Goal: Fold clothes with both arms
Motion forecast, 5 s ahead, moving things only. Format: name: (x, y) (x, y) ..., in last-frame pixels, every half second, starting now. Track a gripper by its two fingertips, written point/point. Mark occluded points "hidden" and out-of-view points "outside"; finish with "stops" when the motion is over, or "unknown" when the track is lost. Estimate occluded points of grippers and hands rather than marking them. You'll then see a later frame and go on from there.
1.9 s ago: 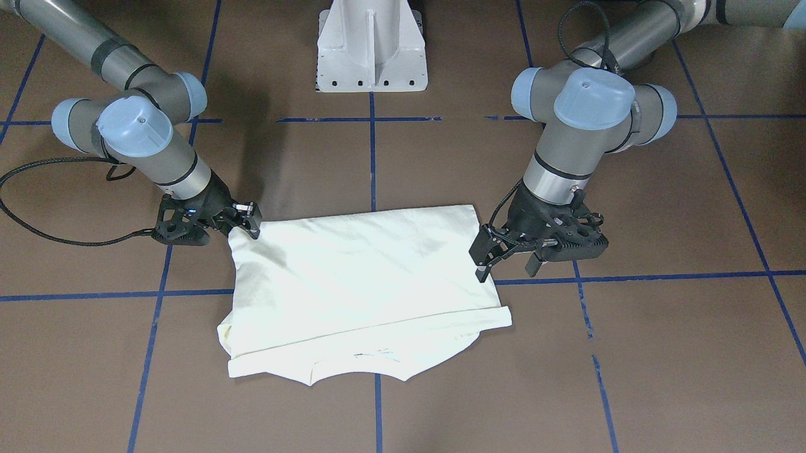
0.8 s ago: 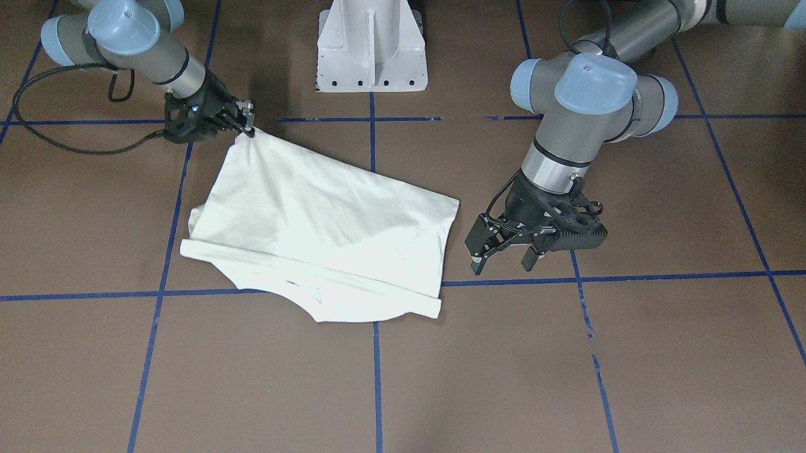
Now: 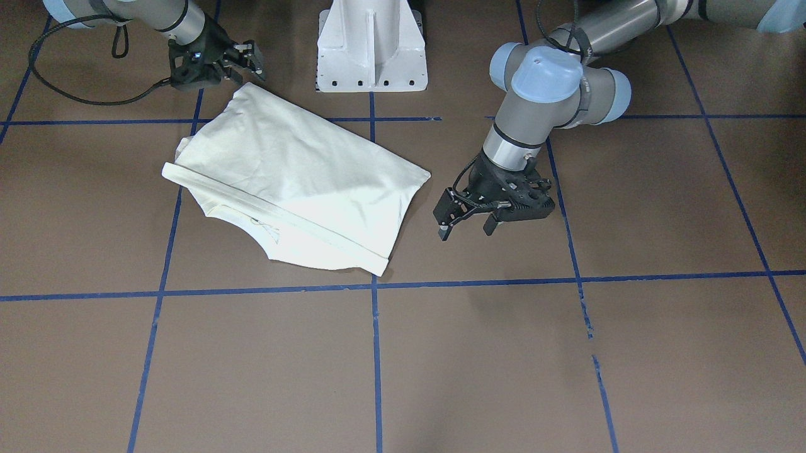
white T-shirt: (298, 185) (298, 185) (298, 185) (299, 186) (299, 187) (300, 188) (316, 206) (337, 228) (356, 248) (354, 255) (357, 257)
robot's left gripper: (466, 216)/(428, 222) (431, 173)/(401, 183) (431, 170)/(405, 180) (429, 170)/(407, 180) (423, 174)/(411, 179) (419, 179)/(419, 180) (445, 213)/(444, 213) (452, 283)/(451, 283) (430, 336)/(430, 336) (427, 350)/(426, 351) (468, 362)/(441, 371)
robot's right gripper: (265, 91)/(238, 96) (253, 117)/(217, 125) (253, 121)/(216, 128) (253, 121)/(217, 129) (253, 123)/(216, 130) (252, 125)/(216, 132) (251, 126)/(214, 132) (250, 127)/(213, 133) (251, 130)/(214, 136) (253, 131)/(216, 138) (257, 140)/(220, 145)

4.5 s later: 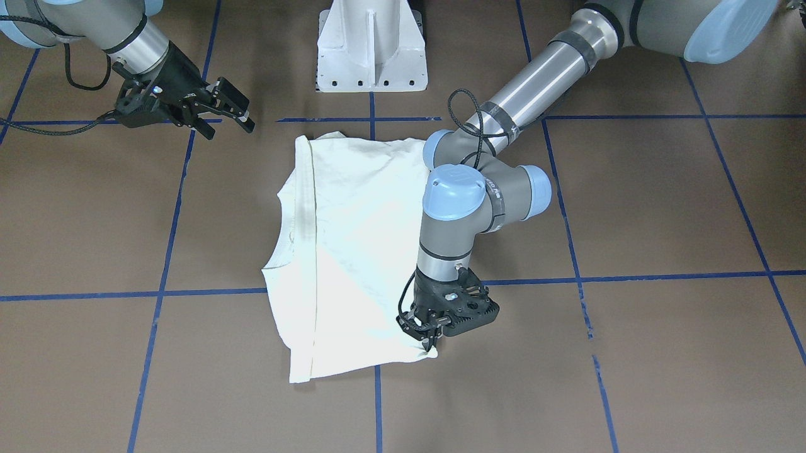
robot's left gripper: (428, 351)/(427, 351) (469, 362)/(442, 372) (498, 315)/(454, 326) (505, 240)/(460, 247) (499, 201)/(453, 203) (495, 200)/(450, 202) (491, 198)/(446, 200) (488, 197)/(444, 199) (485, 195)/(441, 198) stops
robot's right gripper: (253, 132)/(216, 138) (257, 140)/(220, 146) (269, 151)/(232, 155) (308, 151)/(266, 152) (328, 149)/(287, 149) (325, 155)/(285, 155) (318, 162)/(277, 161) (311, 165)/(269, 163) (299, 169)/(257, 166) (276, 177)/(233, 171) (285, 174)/(240, 170)

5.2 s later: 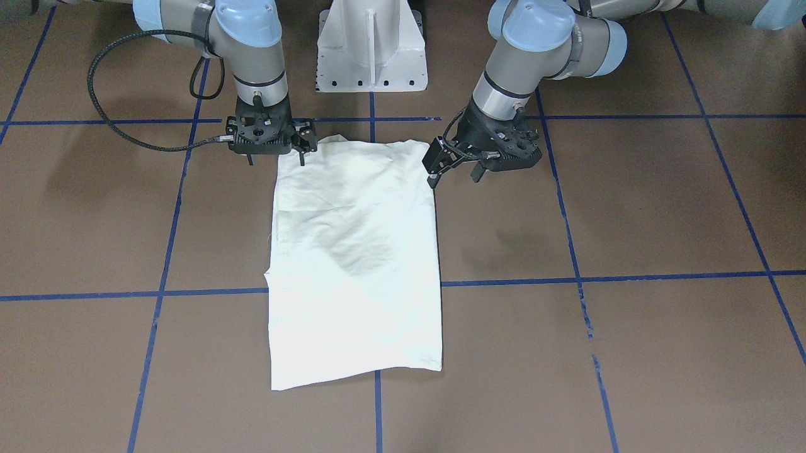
robot's left gripper: (472, 183)/(431, 188) (441, 152)/(409, 163) (436, 145)/(407, 156) (439, 149)/(414, 159) (438, 148)/(414, 158) (435, 149)/(412, 159) (432, 152)/(411, 161) (423, 156)/(419, 158) (423, 148)/(422, 148) (423, 136)/(422, 137) (421, 135)/(420, 136)
robot's right gripper: (300, 166)/(254, 165) (320, 154)/(274, 158) (321, 154)/(274, 158) (320, 155)/(273, 159) (317, 157)/(271, 160) (316, 157)/(270, 160) (316, 157)/(270, 160) (316, 157)/(269, 160) (317, 156)/(271, 159) (336, 147)/(294, 143) (343, 154)/(309, 141)

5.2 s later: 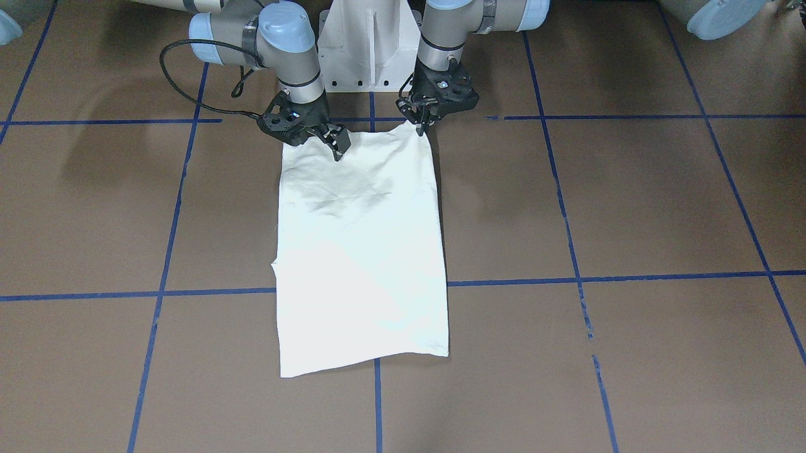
white T-shirt: (361, 248) (361, 248) (361, 248) (362, 247) (362, 245) (363, 243) (366, 232) (370, 219) (374, 207) (377, 223) (379, 239)
robot's left gripper: (420, 135)/(419, 135) (420, 135)/(419, 135) (420, 135)/(419, 136) (421, 136)/(420, 136) (422, 136)/(420, 136) (420, 132)/(419, 132) (414, 99)/(413, 99) (407, 75)/(406, 75) (408, 107)/(407, 107) (416, 197)/(415, 197) (439, 243)/(437, 243)
robot's right gripper: (339, 160)/(307, 144) (334, 161)/(302, 145) (333, 161)/(303, 144) (333, 159)/(309, 145) (322, 152)/(320, 151) (322, 148)/(320, 147) (322, 112)/(320, 112) (331, 114)/(329, 114) (326, 156)/(324, 156) (332, 228)/(331, 227) (334, 258)/(331, 256)

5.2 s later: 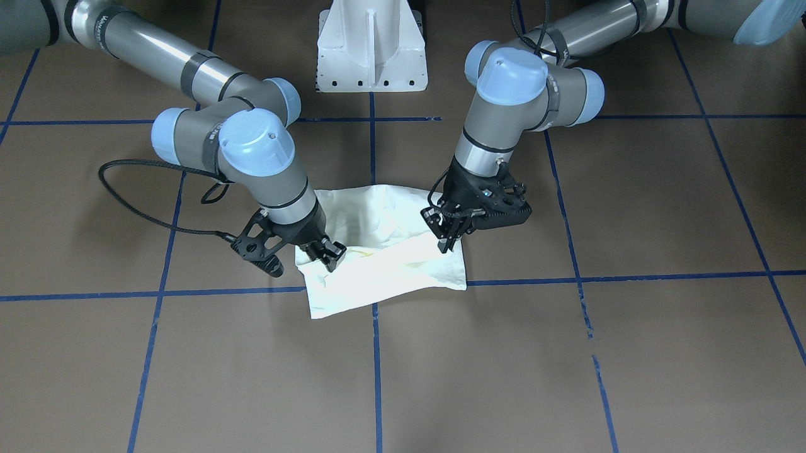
white T-shirt: (380, 245) (378, 245) (377, 245) (377, 244) (378, 240) (379, 235) stops
robot's left gripper: (443, 252)/(441, 252) (476, 279)/(443, 283) (472, 268)/(431, 268) (451, 244)/(418, 244) (431, 219)/(398, 215) (426, 187)/(394, 179) (414, 163)/(381, 155) (433, 168)/(397, 158) (486, 190)/(445, 178) (512, 202)/(469, 191) (514, 204)/(471, 192)
robot's right gripper: (333, 268)/(320, 260) (315, 290)/(276, 269) (307, 285)/(264, 267) (301, 287)/(258, 268) (299, 288)/(256, 270) (300, 289)/(257, 271) (303, 288)/(260, 271) (306, 286)/(263, 270) (336, 264)/(293, 252) (344, 248)/(301, 239) (339, 261)/(295, 254)

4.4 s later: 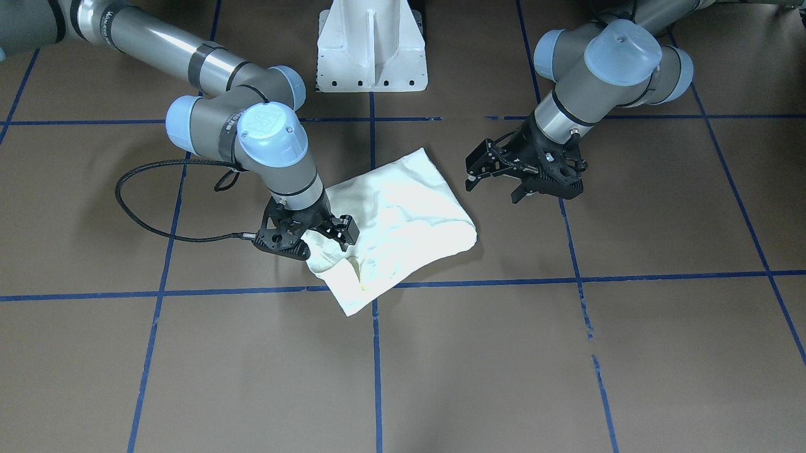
robot's left gripper: (510, 202)/(467, 190) (513, 203)/(470, 192) (514, 204)/(471, 192) (524, 208)/(481, 197) (653, 244)/(602, 232) outside outside outside outside outside outside
robot's right gripper: (345, 249)/(303, 239) (339, 256)/(295, 248) (340, 285)/(294, 277) (316, 315)/(266, 306) (221, 332)/(164, 329) (11, 295)/outside outside outside outside outside outside

